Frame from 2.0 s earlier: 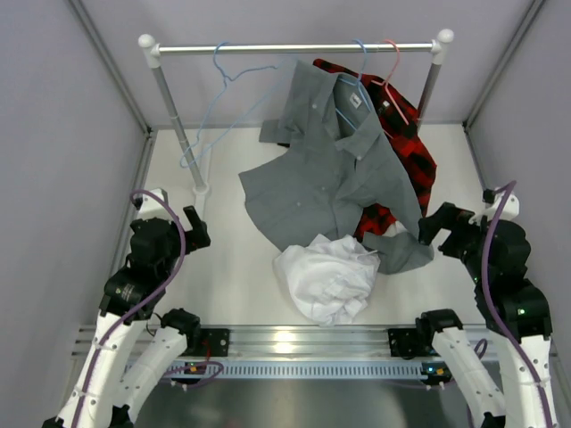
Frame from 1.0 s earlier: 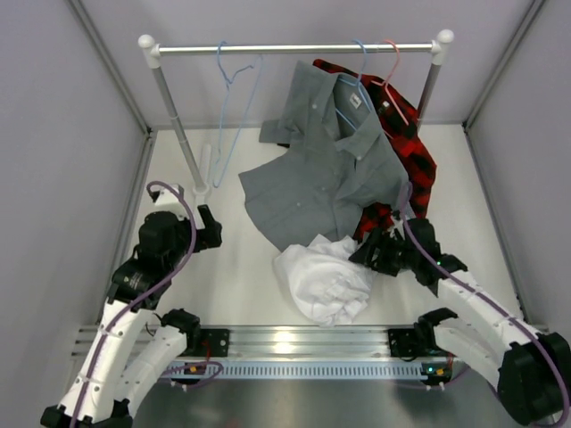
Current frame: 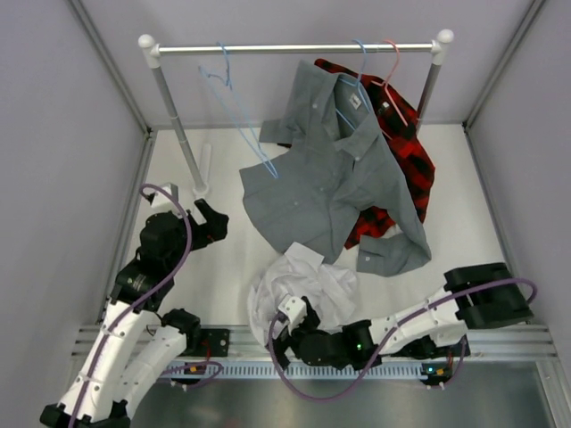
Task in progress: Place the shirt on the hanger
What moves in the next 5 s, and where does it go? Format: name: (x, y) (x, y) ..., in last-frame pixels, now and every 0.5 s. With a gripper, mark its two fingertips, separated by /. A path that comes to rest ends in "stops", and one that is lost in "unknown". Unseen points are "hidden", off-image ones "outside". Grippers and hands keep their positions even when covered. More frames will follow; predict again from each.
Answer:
white shirt: (302, 296) (297, 301) (297, 301) (298, 284) (299, 278) (301, 276) (292, 257) (291, 256) (296, 273) (295, 276) (302, 274)
robot's left gripper: (198, 226)/(226, 216) (205, 230)/(234, 224) (222, 235)/(249, 235) (268, 226)/(292, 238) (268, 222)/(298, 234) (293, 233)/(298, 235) (254, 192)/(254, 192) (266, 200)/(266, 200) (298, 232)/(298, 232) (299, 230)/(300, 230) (257, 235)/(286, 242)
robot's right gripper: (266, 344)/(287, 315) (292, 279)/(318, 257) (298, 271)/(298, 270) (307, 213)/(308, 213) (323, 223)/(324, 223) (324, 221)/(324, 221) (316, 221)/(316, 220) (324, 223)/(324, 223) (327, 256)/(345, 236) (315, 231)/(315, 230) (333, 208)/(334, 208)

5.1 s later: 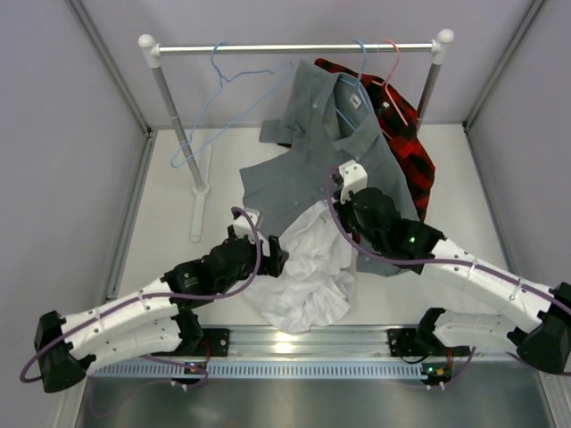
white shirt: (303, 274) (299, 259) (279, 214) (275, 252) (272, 252) (274, 252) stops
robot's left gripper: (261, 245)/(287, 253) (280, 242)/(280, 242) (209, 136)/(209, 136) (252, 229)/(252, 229) (262, 227)/(262, 227) (264, 226)/(264, 226) (272, 228)/(299, 240) (268, 223)/(289, 231) (269, 224)/(285, 230) (275, 225)/(275, 225) (265, 239)/(265, 239)
robot's right gripper: (335, 206)/(336, 206) (331, 205)/(331, 204) (302, 150)/(302, 150) (324, 257)/(324, 257) (297, 254)/(313, 234) (294, 228)/(294, 227) (307, 218)/(307, 218) (307, 218)/(308, 218) (308, 214)/(308, 213) (306, 216)/(307, 216) (265, 176)/(289, 166)

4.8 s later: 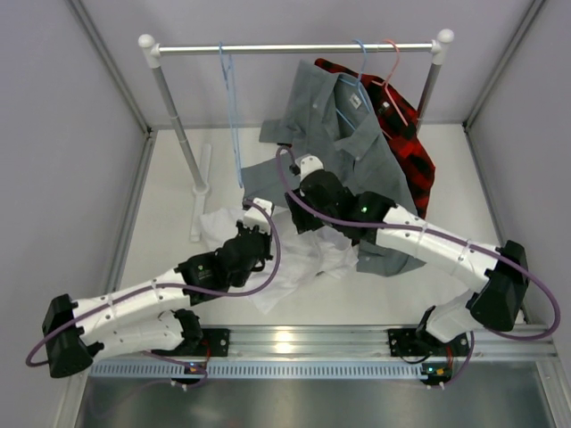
light blue wire hanger: (232, 108) (236, 108) (236, 107) (237, 107) (237, 107) (235, 105) (232, 103) (236, 94) (250, 99) (311, 188) (344, 234)
robot's left gripper: (270, 229)/(270, 229) (265, 239)/(265, 239) (268, 241)/(268, 241) (270, 243)/(270, 243) (267, 243)/(267, 243) (264, 240)/(264, 240) (263, 240)/(263, 240) (261, 240)/(261, 240) (259, 237)/(259, 237) (263, 228)/(263, 228) (278, 217)/(278, 217)
robot's right gripper: (294, 219)/(310, 211) (241, 154)/(269, 141) (245, 150)/(255, 143) (251, 142)/(254, 140) (249, 140)/(253, 137) (250, 140)/(251, 139) (248, 136)/(248, 136) (249, 127)/(249, 127) (265, 132)/(266, 132) (329, 210)/(330, 209) (367, 263)/(367, 263)

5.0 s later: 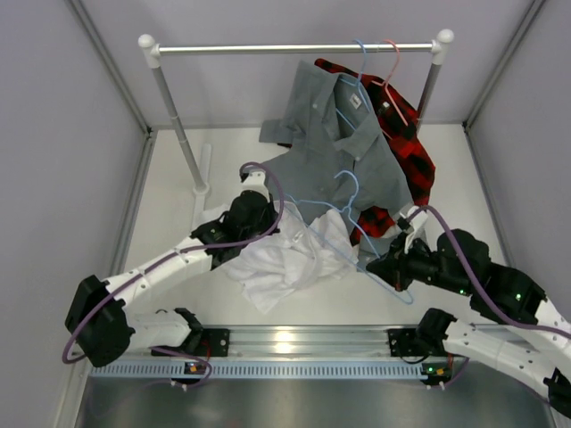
white shirt: (278, 251) (278, 250) (278, 249) (276, 247) (269, 243) stops
light blue wire hanger: (344, 235) (344, 234) (345, 241) (341, 234) (325, 226) (340, 223) (333, 229) (326, 236) (317, 230) (309, 226) (306, 224)
robot's left gripper: (278, 216)/(278, 216) (277, 214)/(277, 214) (281, 212)/(281, 212) (287, 216)/(287, 216) (283, 211)/(283, 211) (258, 194)/(258, 194) (262, 182)/(262, 182) (266, 198)/(266, 198) (279, 203)/(279, 203) (289, 204)/(289, 204) (272, 206)/(272, 206)
robot's right gripper: (366, 265)/(366, 265) (366, 269)/(366, 268) (368, 271)/(368, 271) (353, 260)/(354, 260) (331, 251)/(331, 251) (346, 221)/(347, 221) (317, 250)/(318, 250) (318, 246)/(318, 245) (300, 220)/(300, 220) (297, 184)/(297, 184) (301, 221)/(301, 221)

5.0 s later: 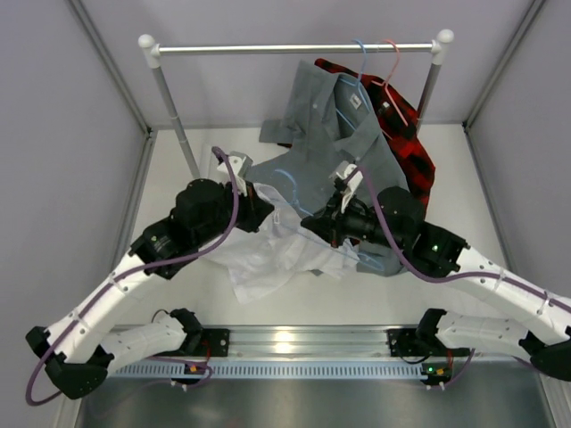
white shirt: (269, 240) (268, 236) (264, 234) (263, 243) (261, 251) (260, 241) (260, 243) (261, 233) (260, 236) (257, 245) (255, 249)
light blue wire hanger: (306, 224) (313, 211) (298, 211) (297, 206) (298, 214) (307, 209) (306, 206) (311, 208) (322, 220) (328, 235) (323, 236)
robot's left gripper: (272, 206)/(272, 206) (278, 197)/(278, 197) (303, 216)/(303, 216) (280, 190)/(280, 190) (293, 209)/(293, 209) (280, 188)/(280, 188) (291, 200)/(291, 200) (282, 190)/(298, 221) (297, 156)/(307, 199) (318, 202)/(316, 220) (315, 220)/(313, 233)
robot's right gripper: (301, 221)/(301, 221) (320, 205)/(320, 205) (282, 205)/(282, 205) (299, 197)/(299, 197) (288, 209)/(288, 208) (305, 201)/(306, 201) (298, 202)/(298, 202) (306, 193)/(307, 193) (320, 214)/(320, 214) (330, 232)/(330, 232) (323, 234)/(323, 234)

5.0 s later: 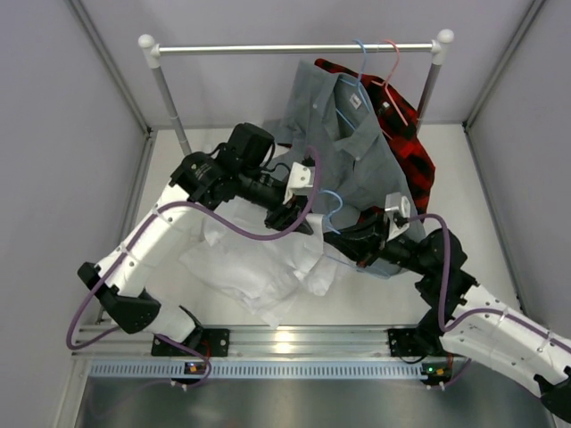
white shirt: (255, 250) (254, 250) (259, 247) (260, 250) (260, 251) (272, 251) (273, 248) (270, 244) (271, 238) (280, 264) (296, 275)
light blue wire hanger: (323, 236) (313, 219) (289, 199) (283, 201) (282, 199) (275, 207) (270, 214) (267, 204) (270, 189) (300, 239) (307, 254)
robot's left gripper: (315, 223)/(313, 233) (307, 220)/(307, 220) (275, 193)/(276, 194) (276, 200)/(277, 200) (274, 197)/(275, 197) (264, 206)/(264, 206) (255, 216)/(256, 216) (252, 208)/(252, 208) (269, 186)/(270, 186) (297, 233)/(297, 234) (305, 253)/(305, 254)
robot's right gripper: (323, 234)/(323, 234) (324, 240)/(337, 213) (324, 246)/(335, 248) (312, 243)/(317, 247) (311, 239)/(311, 240) (330, 200)/(331, 200) (340, 176)/(341, 176) (327, 187)/(328, 187) (316, 218)/(327, 215) (347, 238)/(361, 208) (303, 237)/(303, 213)

